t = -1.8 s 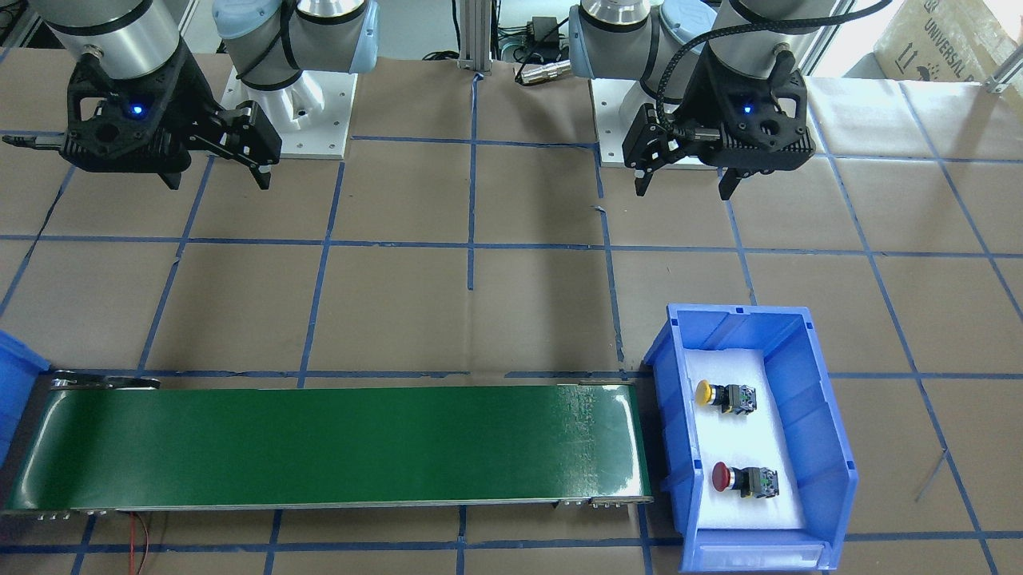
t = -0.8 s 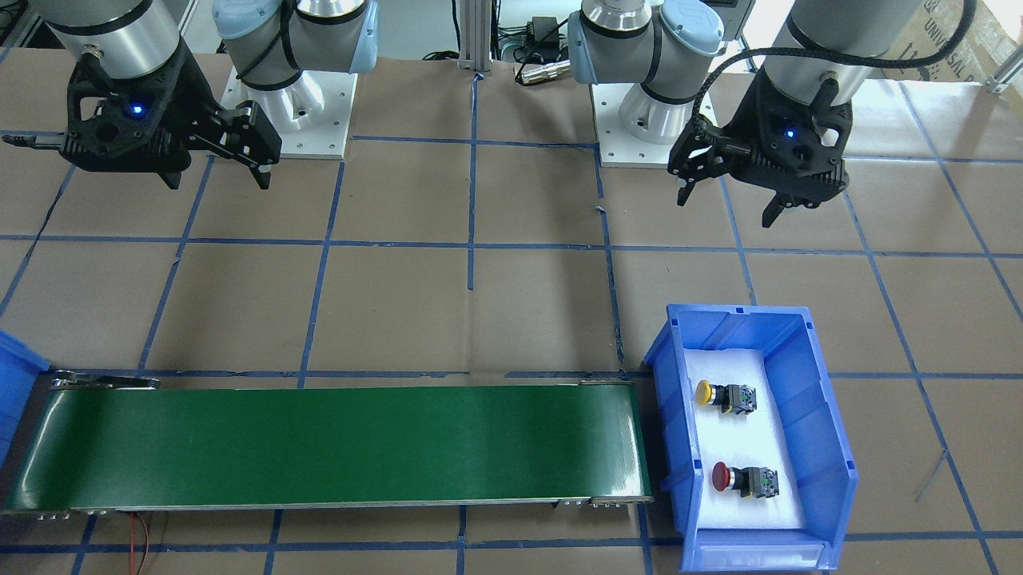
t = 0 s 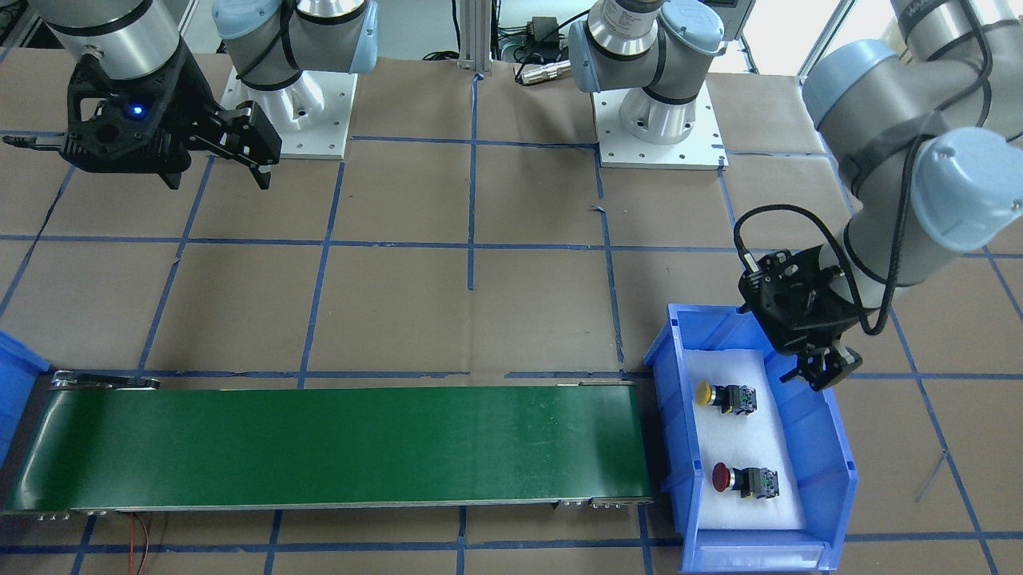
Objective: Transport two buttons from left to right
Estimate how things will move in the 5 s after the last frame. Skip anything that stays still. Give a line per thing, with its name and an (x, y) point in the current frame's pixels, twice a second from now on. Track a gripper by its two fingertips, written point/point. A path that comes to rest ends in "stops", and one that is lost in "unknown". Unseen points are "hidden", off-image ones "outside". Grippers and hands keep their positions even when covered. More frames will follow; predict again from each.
yellow push button: (727, 398) (727, 398) (727, 398) (727, 398) (727, 398) (718, 390) (706, 380) (619, 419) (568, 429) (533, 426) (518, 425)
robot's left gripper: (780, 386)/(747, 323) (768, 434)/(757, 371) (752, 430)/(747, 370) (739, 425)/(736, 369) (738, 423)/(736, 386) (761, 409)/(755, 382) (740, 391)/(728, 362) (640, 432)/(631, 402) (561, 446)/(558, 417) (544, 440)/(542, 410) (560, 427)/(554, 375)
robot's right gripper: (266, 188)/(184, 189) (265, 187)/(183, 188) (266, 187)/(184, 188) (267, 186)/(185, 186) (268, 187)/(186, 187) (268, 187)/(186, 188) (268, 188)/(186, 188) (268, 187)/(187, 188) (273, 184)/(192, 185) (304, 170)/(222, 172) (310, 186)/(227, 189)

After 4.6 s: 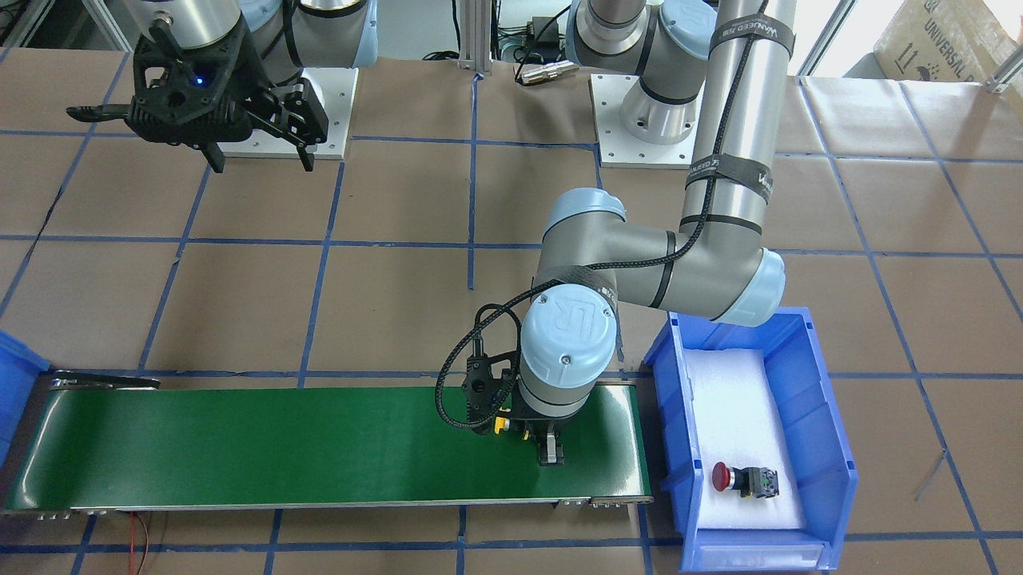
yellow push button: (526, 425) (517, 425) (507, 425) (498, 425) (488, 425) (478, 425) (468, 425) (459, 425) (450, 425) (439, 426) (428, 426)
red push button: (745, 479) (745, 479) (745, 479) (745, 479) hidden hidden hidden hidden hidden (710, 388) (682, 399)
robot's left gripper: (543, 439)/(541, 409) (577, 419)/(567, 355) (736, 430)/(707, 363) (772, 472)/(755, 407) (759, 504)/(748, 441) (754, 508)/(743, 446) (741, 509)/(731, 449) (736, 507)/(728, 451) (740, 484)/(736, 461) (752, 413)/(744, 388) (639, 406)/(633, 382)

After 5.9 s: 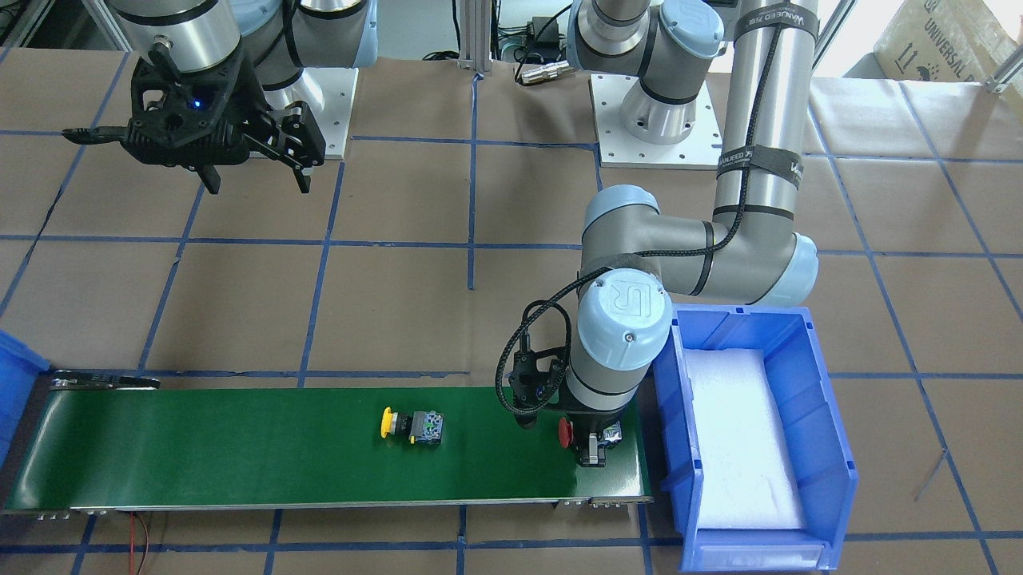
yellow push button: (412, 426) (402, 426) (391, 426) (382, 426) (372, 426) (363, 426) (351, 427) (339, 428) (327, 428) (317, 428) (307, 428)
red push button: (591, 433) (581, 433) (570, 433) (561, 433) (552, 433) (544, 433) (532, 433) (521, 433) (509, 433) (499, 433) (489, 433)
robot's left gripper: (580, 446)/(578, 420) (595, 436)/(588, 372) (636, 295)/(613, 234) (687, 216)/(628, 176) (710, 205)/(633, 196) (709, 218)/(632, 215) stops
robot's right gripper: (305, 192)/(223, 194) (303, 193)/(221, 194) (302, 192)/(220, 194) (299, 192)/(215, 197) (275, 204)/(189, 208) (270, 213)/(185, 216) (284, 235)/(203, 252) (313, 268)/(248, 316) (276, 326)/(226, 387) (275, 357)/(244, 425) (285, 379)/(267, 446)

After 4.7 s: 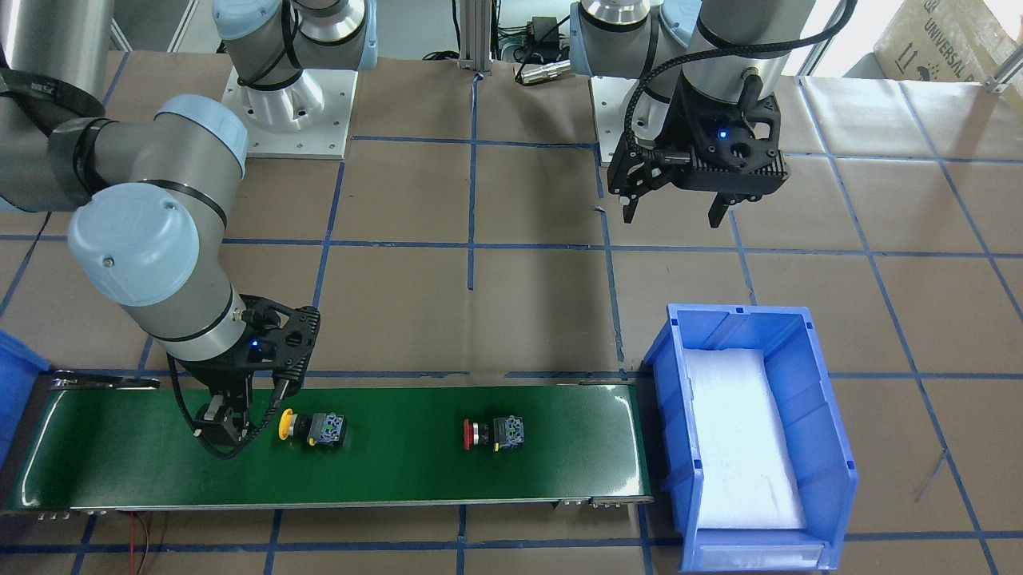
yellow push button: (312, 428) (302, 429) (292, 429) (282, 430) (272, 430) (261, 431) hidden hidden hidden hidden hidden
red push button: (494, 433) (484, 434) (474, 434) (465, 434) (456, 434) (445, 434) (434, 434) (426, 434) (417, 435) (406, 435) (395, 436)
robot's right gripper: (279, 365)/(257, 432) (289, 394)/(271, 460) (296, 401)/(281, 464) (298, 403)/(285, 465) (296, 406)/(286, 463) (289, 421)/(283, 450) (228, 424)/(217, 456) (35, 449)/(14, 485) outside outside outside

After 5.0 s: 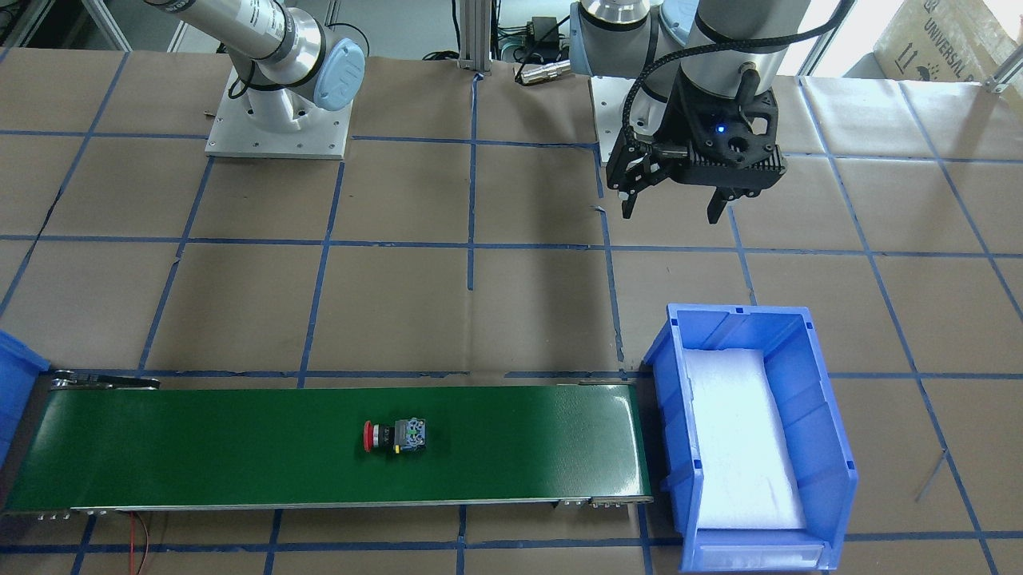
red push button: (395, 436) (386, 436) (376, 436) (367, 436) (355, 438) (346, 438) (336, 438) (326, 438) (317, 438) (308, 438) (299, 438)
robot's right gripper: outside outside (147, 417)/(126, 485) (243, 401)/(224, 472) (295, 413)/(277, 480) (299, 419)/(288, 484) (286, 423)/(272, 488) (289, 416)/(274, 481) stops

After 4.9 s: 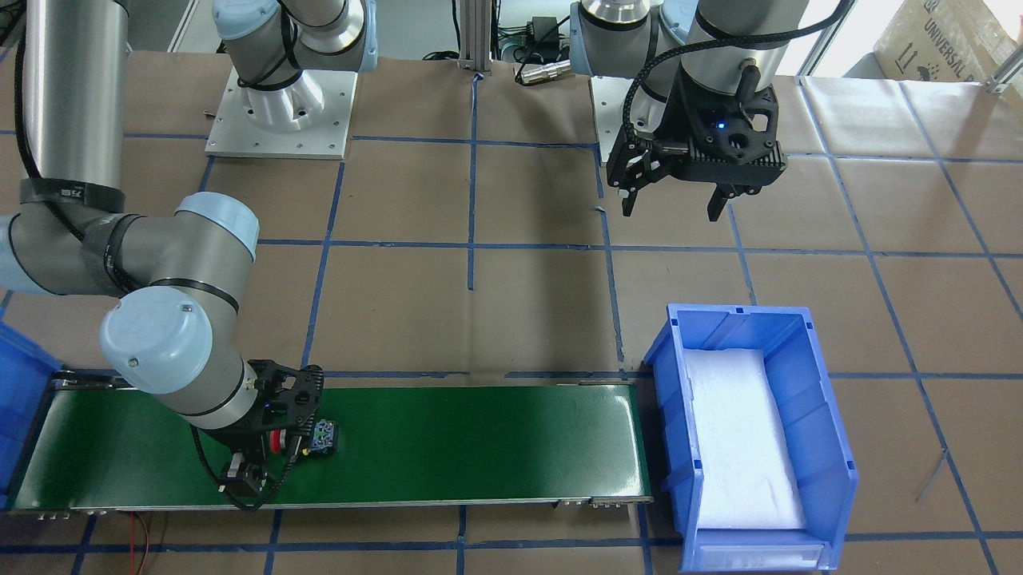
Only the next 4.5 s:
red push button: (302, 438) (291, 439) (280, 440) (269, 440) (258, 441) hidden hidden hidden hidden hidden
robot's right gripper: (289, 413)/(275, 479) (290, 413)/(276, 479) (290, 413)/(277, 479) (291, 413)/(278, 479) (291, 413)/(278, 473) (278, 427)/(272, 456) (272, 421)/(265, 450) (171, 432)/(155, 464) outside outside

